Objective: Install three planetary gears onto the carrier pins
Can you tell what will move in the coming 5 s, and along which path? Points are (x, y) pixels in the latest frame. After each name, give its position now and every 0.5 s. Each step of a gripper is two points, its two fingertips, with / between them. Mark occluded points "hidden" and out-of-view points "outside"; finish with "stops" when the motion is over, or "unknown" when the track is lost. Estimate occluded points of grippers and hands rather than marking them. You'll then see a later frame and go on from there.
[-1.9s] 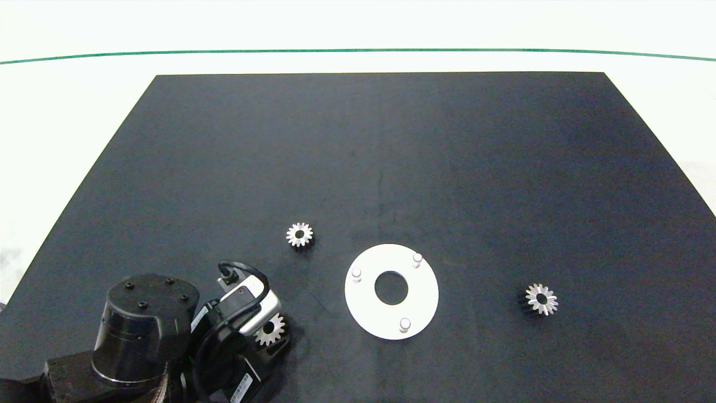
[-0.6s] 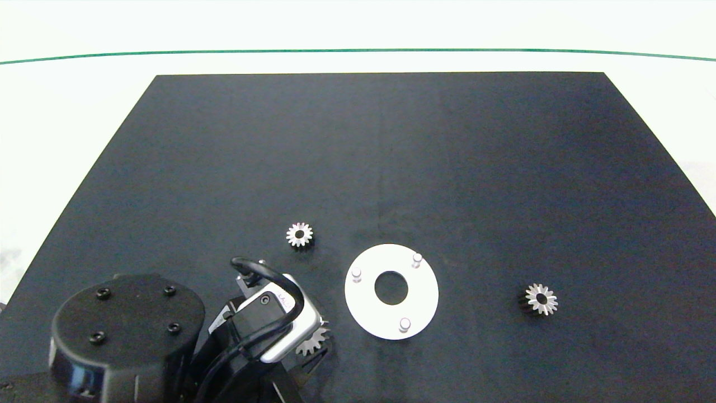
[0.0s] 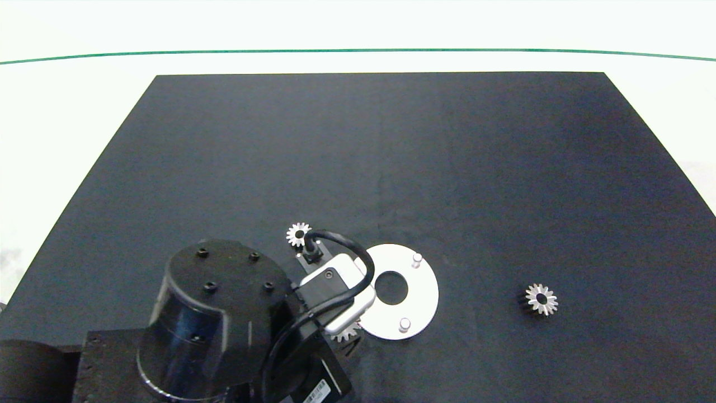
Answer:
robot's left gripper: (348, 322)/(348, 322) (396, 337)/(396, 337) (420, 339)/(420, 339) (418, 332)/(418, 332) (413, 326)/(413, 326) (413, 328)/(413, 328) (409, 324)/(409, 324) (410, 322)/(410, 322) (413, 326)/(413, 326) (418, 327)/(418, 327) (396, 295)/(439, 368)

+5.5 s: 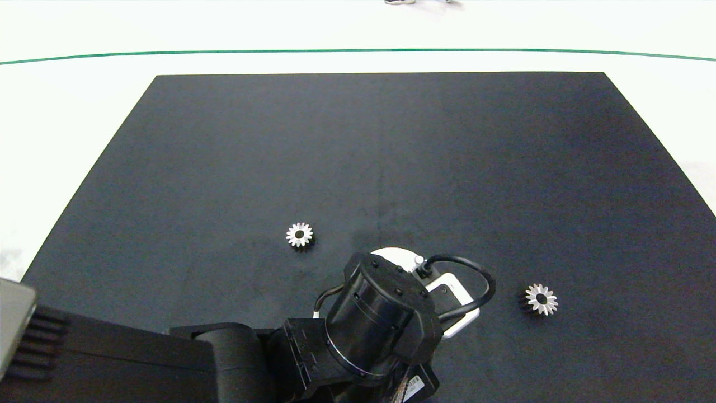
robot's left gripper: (396, 294)/(440, 367) (361, 261)/(407, 331) (296, 194)/(347, 244) (304, 208)/(352, 253) (296, 211)/(340, 253) (291, 212)/(333, 253) (289, 218)/(330, 257) (288, 219)/(328, 257) (291, 226)/(324, 258) (296, 227)/(322, 253) (299, 229)/(320, 249)

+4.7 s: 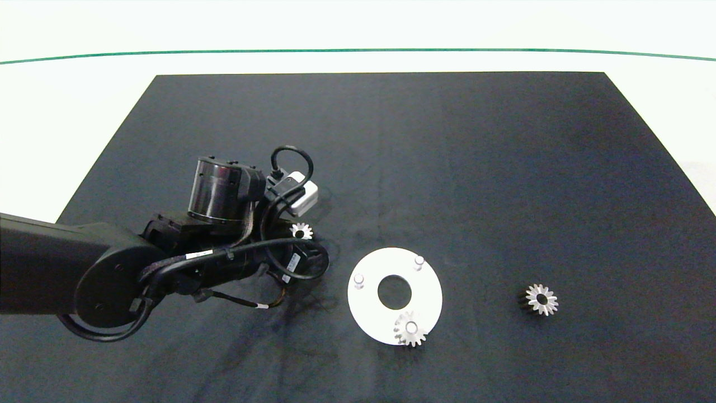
small silver gear: (300, 236) (303, 237) (305, 238) (305, 238) (306, 239) (306, 241) (306, 243) (322, 254) (344, 268) (355, 273) (358, 275)
robot's left gripper: (297, 227)/(321, 251) (300, 231)/(318, 249) (305, 235)/(317, 246) (307, 238)/(313, 245) (309, 242)/(310, 242) (306, 247)/(306, 247) (310, 244)/(310, 244) (335, 263)/(335, 263) (358, 269)/(358, 269) (363, 272)/(363, 272) (365, 273)/(365, 273)

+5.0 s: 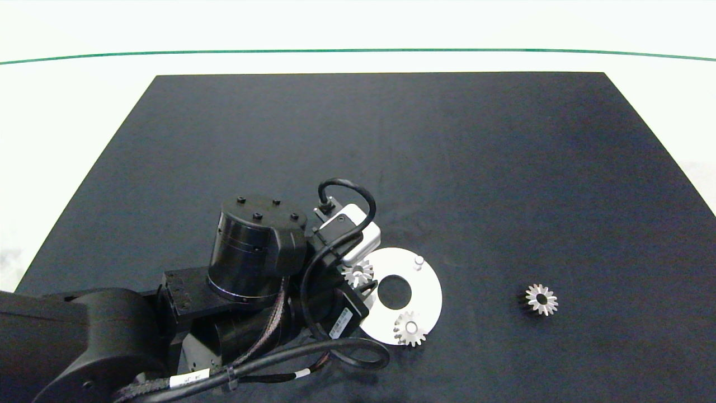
robot's left gripper: (365, 273)/(365, 273) (364, 273)/(364, 273) (363, 275)/(363, 275) (362, 277)/(362, 277) (364, 277)/(364, 277) (343, 252)/(388, 306) (335, 253)/(380, 307) (209, 249)/(261, 298) (64, 299)/(140, 347) (19, 318)/(103, 368) (10, 320)/(96, 369)
robot's right gripper: outside outside outside outside outside outside outside outside (591, 346)/(643, 299) (554, 351)/(601, 307) (530, 323)/(576, 284)

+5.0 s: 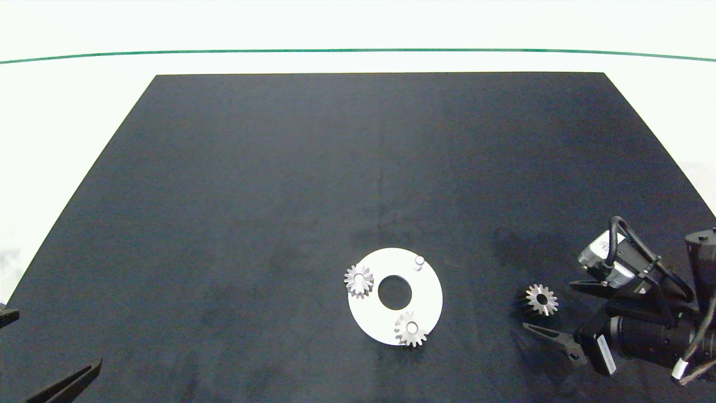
small silver gear: (540, 299) (540, 299) (540, 299) (540, 299) (540, 299) (540, 299) (540, 299) (542, 300) (548, 293) (542, 268) (462, 241)
robot's right gripper: (530, 323)/(576, 284) (516, 322)/(559, 284) (514, 316)/(551, 285) (518, 311)/(548, 286) (523, 306)/(546, 288) (526, 303)/(542, 290) (532, 300)/(541, 292) (536, 300)/(539, 297) (541, 298)/(543, 297) (547, 261)/(549, 260) (458, 236)/(459, 234)

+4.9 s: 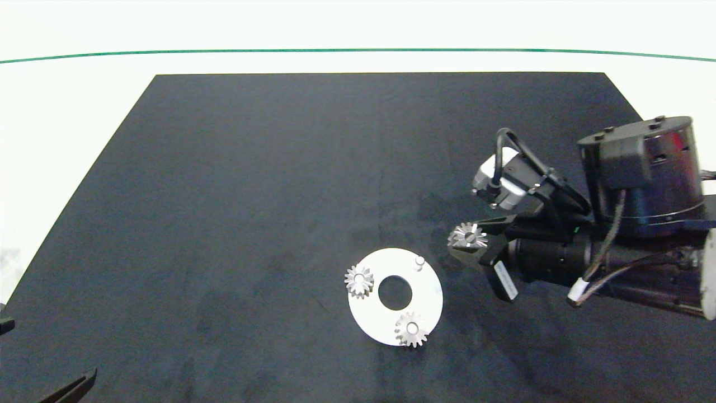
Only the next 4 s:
small silver gear: (468, 238) (427, 259) (425, 258) (423, 258) (421, 256) (420, 257) (418, 262) stops
robot's left gripper: (5, 331)/(90, 380) outside/(84, 378) outside/(83, 378) outside/(84, 379) outside/(84, 379) outside/(84, 379) outside/(82, 378) outside/(82, 379) outside/(75, 368)
robot's right gripper: (468, 236)/(470, 234) (423, 256)/(425, 254) (421, 255)/(423, 253) (421, 254)/(422, 252) (419, 253)/(420, 251) (395, 276)/(437, 231) (397, 275)/(439, 231) (447, 242)/(497, 209) (560, 244)/(633, 220)

